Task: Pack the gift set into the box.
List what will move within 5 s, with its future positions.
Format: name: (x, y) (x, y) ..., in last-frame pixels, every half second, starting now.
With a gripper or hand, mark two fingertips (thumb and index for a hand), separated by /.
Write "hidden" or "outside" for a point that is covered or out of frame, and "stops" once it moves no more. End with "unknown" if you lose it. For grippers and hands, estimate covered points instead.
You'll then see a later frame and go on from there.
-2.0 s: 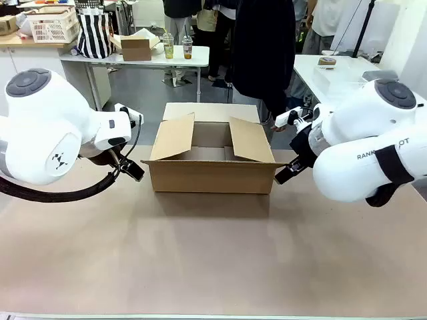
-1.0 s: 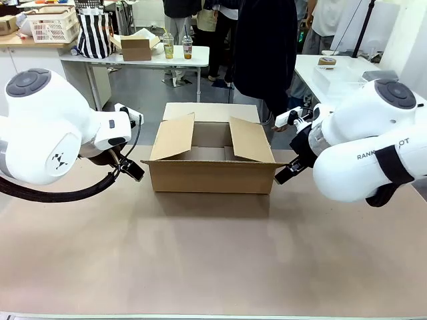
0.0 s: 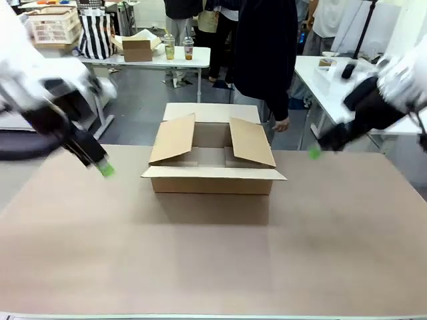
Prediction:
grey zip pouch: hidden hidden hidden hidden (381, 77) (381, 77) (381, 77) (382, 52) (358, 62) (334, 71) (328, 75)
hand on the left: (286, 127)/(276, 130) (287, 127)/(276, 130) (287, 127)/(275, 130) (286, 126)/(275, 129) (286, 125)/(274, 128) (294, 132)/(283, 134) (303, 139)/(292, 141) (314, 134)/(302, 136) (329, 103)/(319, 108) (344, 72)/(336, 79) (338, 77)/(333, 82)
hand on the right: outside outside outside outside outside outside (368, 73)/(374, 76) (364, 48)/(370, 51) (348, 51)/(354, 53) (331, 53)/(338, 55) (330, 63)/(335, 63)
robot's left gripper: (110, 179)/(93, 167) (114, 103)/(96, 114) (100, 63)/(96, 92) (61, 34)/(76, 79) (47, 18)/(69, 67) (49, 20)/(70, 68) (49, 20)/(70, 69) (168, 83)/(151, 108) (217, 116)/(190, 123) (217, 116)/(190, 123) (220, 124)/(192, 125)
robot's right gripper: (332, 152)/(310, 157) (333, 118)/(314, 101) (342, 100)/(334, 64) (385, 67)/(409, 12) (378, 66)/(399, 9) stops

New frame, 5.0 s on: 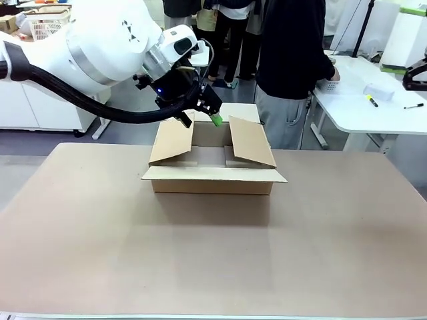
yellow-capped marker: (372, 101) (372, 101) (370, 91) (348, 79) (342, 88) (341, 89) hidden hidden (344, 92) stops
black-capped white marker: (414, 106) (414, 106) (414, 106) (414, 106) (414, 106) (414, 106) (391, 101) (368, 96) (346, 90) stops
white digital clock: (379, 92) (379, 92) (379, 92) (379, 92) (379, 92) (379, 92) (379, 92) (379, 92) (379, 92) (383, 86) (387, 80)
hand on the left: (338, 77)/(333, 82) (376, 89)/(382, 89) (370, 94)/(377, 92) (354, 78)/(360, 76) (371, 72)/(379, 70) (398, 98)/(407, 99) (380, 101)/(387, 100) (361, 92)/(367, 92) (344, 83)/(349, 85) (367, 79)/(374, 80) (390, 75)/(399, 74)
robot's left gripper: (220, 124)/(192, 125) (185, 132)/(153, 126) (209, 142)/(181, 135) (201, 143)/(174, 134) (182, 130)/(155, 118) (161, 116)/(130, 107) (148, 128)/(116, 129) (149, 128)/(120, 139) (149, 124)/(125, 141) stops
robot's right gripper: (381, 66)/(402, 9) (381, 66)/(402, 9) (381, 66)/(402, 9) (381, 66)/(402, 9) (381, 66)/(402, 9) (381, 66)/(402, 9) (381, 66)/(402, 9) (381, 66)/(402, 9) (381, 66)/(402, 9) (375, 69)/(390, 15) (269, 105)/(245, 78)

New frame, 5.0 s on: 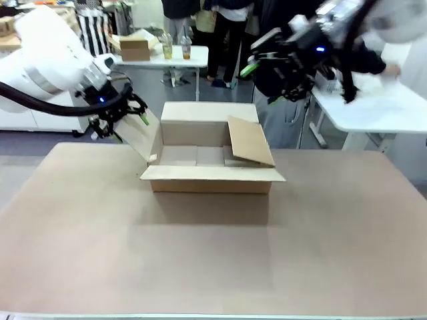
white digital clock: (387, 80) (360, 78) (344, 76) hidden hidden (344, 80) (341, 80) hidden hidden hidden hidden
hand on the left: (390, 75)/(399, 74) outside outside outside outside outside (287, 117)/(284, 122) outside outside outside outside
robot's right gripper: (269, 105)/(245, 78) (256, 126)/(227, 116) (257, 123)/(226, 122) (249, 134)/(221, 141) (265, 132)/(237, 141) (287, 111)/(257, 117) (303, 128)/(273, 125) (318, 141)/(289, 133) (318, 145)/(289, 136) stops

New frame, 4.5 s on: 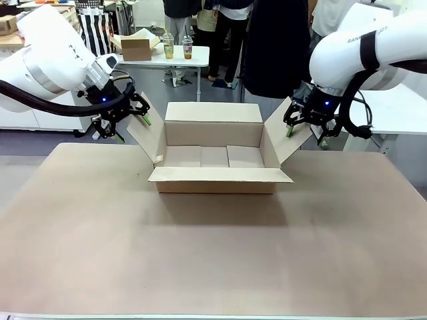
white plastic basket: hidden hidden hidden (250, 81) (236, 106) (223, 131) (216, 147) (216, 148) stops
grey zip pouch: hidden hidden hidden (252, 72) (239, 97) (227, 122) (220, 138) (221, 141) (221, 145) stops
yellow-capped marker: hidden hidden hidden (222, 92) (206, 116) (190, 139) (180, 154) (180, 157) stops
black-capped white marker: hidden hidden hidden (223, 88) (207, 112) (192, 136) (183, 151) (183, 155) (183, 158) stops
white digital clock: hidden hidden hidden (252, 84) (239, 110) (227, 136) (220, 153) (220, 156) (220, 160) stops
hand on the left: outside outside outside (214, 73)/(209, 81) (199, 97)/(192, 103) (183, 121)/(176, 126) (178, 127)/(170, 132) (187, 107)/(181, 113) (196, 86)/(191, 94) outside outside
hand on the right: outside outside outside (280, 73)/(287, 75) (270, 96)/(278, 101) (261, 119)/(269, 126) (255, 125)/(261, 134) (254, 106)/(254, 114) (254, 86)/(246, 95) outside outside

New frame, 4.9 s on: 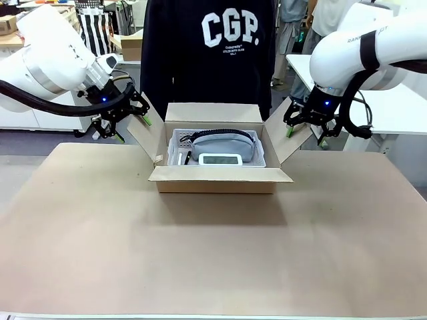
hand on the left: outside outside outside outside outside outside outside outside (164, 129)/(154, 132) (176, 132)/(165, 139) (192, 146)/(179, 156)
hand on the right: outside outside outside outside outside (272, 141)/(275, 147) (274, 141)/(276, 148) (271, 134)/(278, 138) (263, 129)/(273, 132) (255, 130)/(261, 136) (244, 126)/(249, 135)
robot's left gripper: (150, 125)/(124, 141) (150, 125)/(124, 141) (150, 125)/(124, 141) (153, 111)/(129, 130) (110, 14)/(112, 61) (68, 83)/(73, 121) (68, 54)/(78, 97) stops
robot's right gripper: (318, 145)/(289, 136) (318, 145)/(289, 136) (318, 145)/(289, 136) (311, 140)/(283, 127) (353, 95)/(337, 54) (382, 135)/(374, 95) (380, 125)/(370, 84) stops

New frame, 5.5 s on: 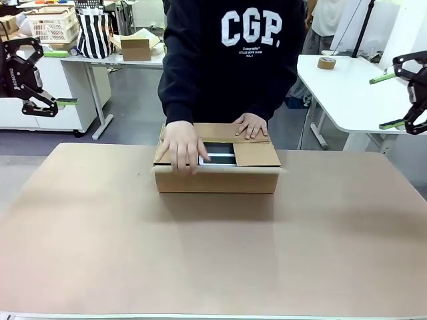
brown cardboard box: (217, 158) (217, 158) (217, 158) (228, 163) (221, 185) (220, 193) stops
hand on the left: (209, 160)/(193, 173) (205, 152)/(191, 169) (202, 143)/(189, 166) (207, 122)/(189, 131) (198, 133)/(191, 141) (196, 136)/(190, 145) stops
hand on the right: (234, 123)/(236, 135) (235, 124)/(235, 134) (237, 125)/(234, 133) (248, 137)/(246, 147) (232, 144)/(244, 153) (228, 141)/(240, 145) stops
robot's left gripper: (68, 57)/(77, 100) (68, 57)/(77, 100) (68, 57)/(77, 100) (68, 57)/(77, 100) (68, 57)/(77, 100) (68, 57)/(77, 100) (68, 57)/(77, 100) (68, 57)/(77, 100) (68, 57)/(77, 100) (88, 66)/(92, 102) (158, 90)/(149, 102)
robot's right gripper: (381, 126)/(371, 84) (381, 126)/(371, 84) (381, 126)/(371, 84) (381, 126)/(371, 84) (381, 126)/(371, 84) (381, 126)/(371, 84) (381, 126)/(371, 84) (381, 126)/(371, 84) (381, 126)/(371, 84) (351, 110)/(340, 74) (278, 124)/(272, 102)

